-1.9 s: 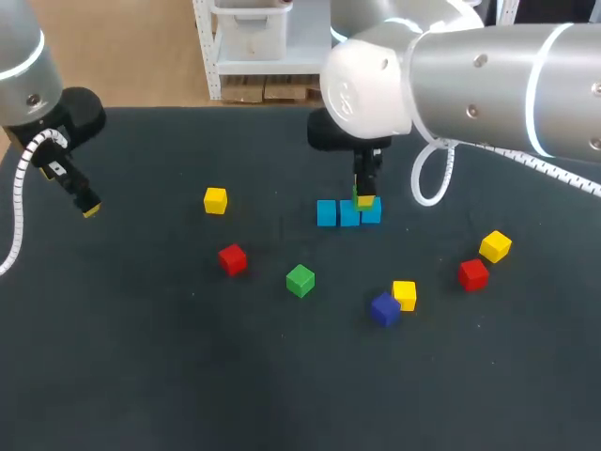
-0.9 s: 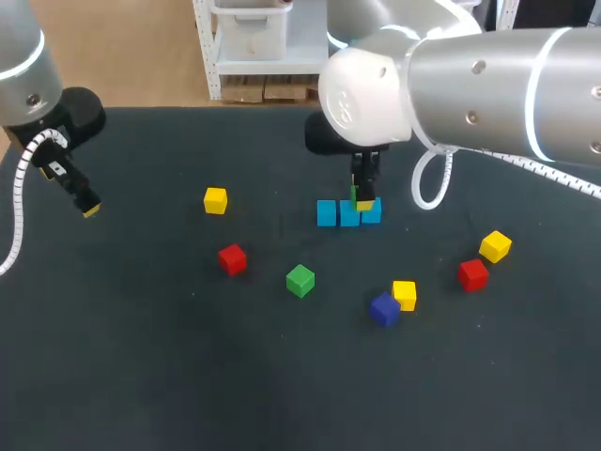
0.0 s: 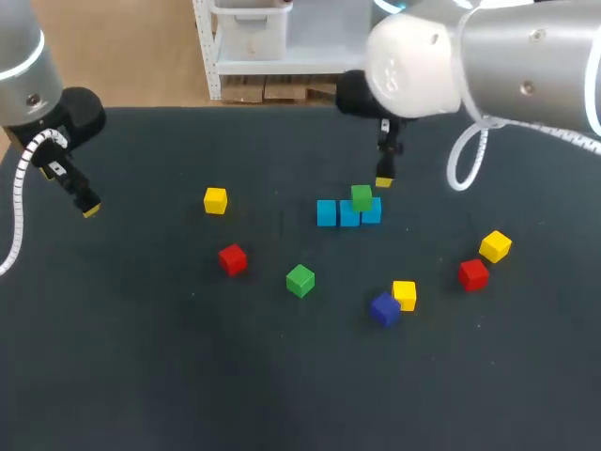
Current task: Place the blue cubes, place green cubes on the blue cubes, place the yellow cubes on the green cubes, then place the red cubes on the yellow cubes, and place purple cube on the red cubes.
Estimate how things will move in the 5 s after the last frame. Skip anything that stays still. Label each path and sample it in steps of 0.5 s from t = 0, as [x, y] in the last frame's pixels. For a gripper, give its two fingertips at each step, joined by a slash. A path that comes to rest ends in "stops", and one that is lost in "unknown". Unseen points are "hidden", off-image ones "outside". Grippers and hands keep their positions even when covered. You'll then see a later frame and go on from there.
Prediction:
robot's right gripper: [382, 185]/[385, 149] [409, 149]/[421, 112] [427, 143]/[442, 105] [433, 137]/[450, 98] [457, 122]/[481, 85] [471, 130]/[496, 92] [497, 138]/[523, 102] [519, 147]/[548, 113] [535, 156]/[566, 123] [548, 164]/[581, 132] [545, 168]/[577, 136]

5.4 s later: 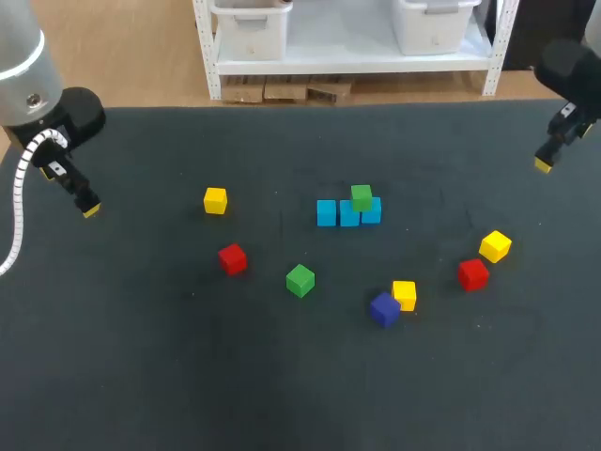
green cube: [300, 281] [300, 281] [300, 281] [300, 281] [300, 281] [300, 281] [300, 281] [300, 281] [300, 281] [289, 274] [262, 248]
robot's left gripper: [53, 176]/[87, 211] [54, 176]/[88, 211] [80, 186]/[113, 225] [146, 207]/[167, 250] [197, 217]/[220, 255] [232, 232]/[262, 266] [255, 246]/[289, 277] [272, 261]/[307, 291] [286, 269]/[307, 287] [285, 268]/[295, 280] [258, 237]/[261, 252]

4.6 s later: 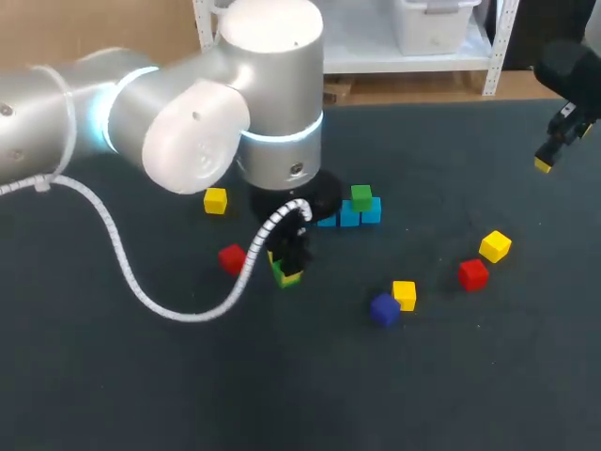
green cube: [286, 272] [267, 244] [295, 225] [313, 208] [327, 198] [334, 196] [334, 195] [334, 194] [334, 197] stops
robot's left gripper: [279, 263]/[287, 276] [259, 230]/[262, 245] [292, 213]/[293, 229] [311, 196]/[311, 211] [325, 188]/[326, 202] [331, 187]/[332, 200] [330, 184]/[332, 197] [332, 186]/[333, 198] [331, 193]/[332, 205] stops

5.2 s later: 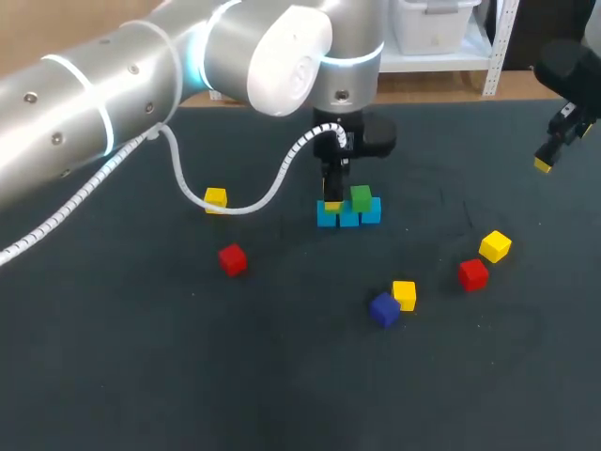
robot's left gripper: [331, 193]/[332, 205] [332, 191]/[332, 203] [331, 187]/[333, 208] [320, 171]/[326, 209] [279, 165]/[292, 203] [219, 165]/[232, 206] [184, 170]/[187, 213] [201, 178]/[196, 221] [212, 171]/[214, 212] [178, 153]/[197, 193] [119, 129]/[149, 166]

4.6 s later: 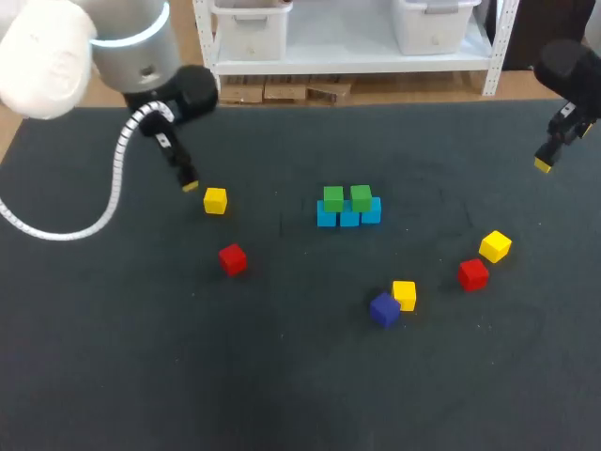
robot's left gripper: [166, 146]/[188, 185] [108, 138]/[137, 175] [96, 150]/[128, 186] stops
robot's right gripper: [545, 168]/[577, 135] [545, 168]/[577, 135] [545, 168]/[577, 135] [545, 168]/[577, 135] [539, 178]/[567, 144] [498, 202]/[510, 162] [467, 261]/[462, 211] [444, 298]/[432, 243] [428, 314]/[419, 259] [415, 312]/[406, 260] [407, 300]/[402, 270]

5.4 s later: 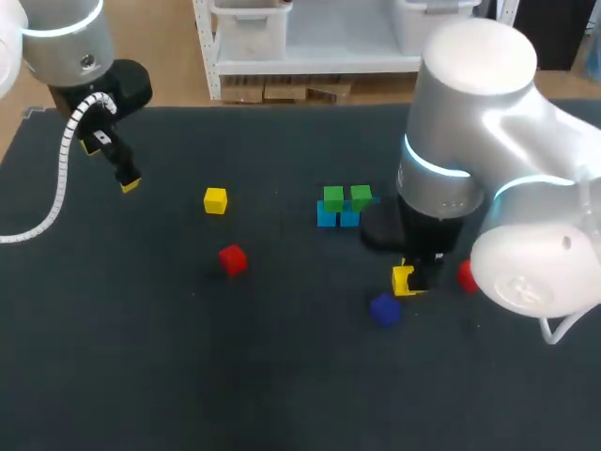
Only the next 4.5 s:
yellow cube: [405, 281] [398, 233] [387, 197] [369, 192] [352, 187] stops
robot's right gripper: [413, 288]/[409, 271] [406, 241]/[404, 224] [393, 206]/[391, 189] [368, 198]/[365, 183] [355, 197]/[354, 182] [356, 192]/[355, 178] stops

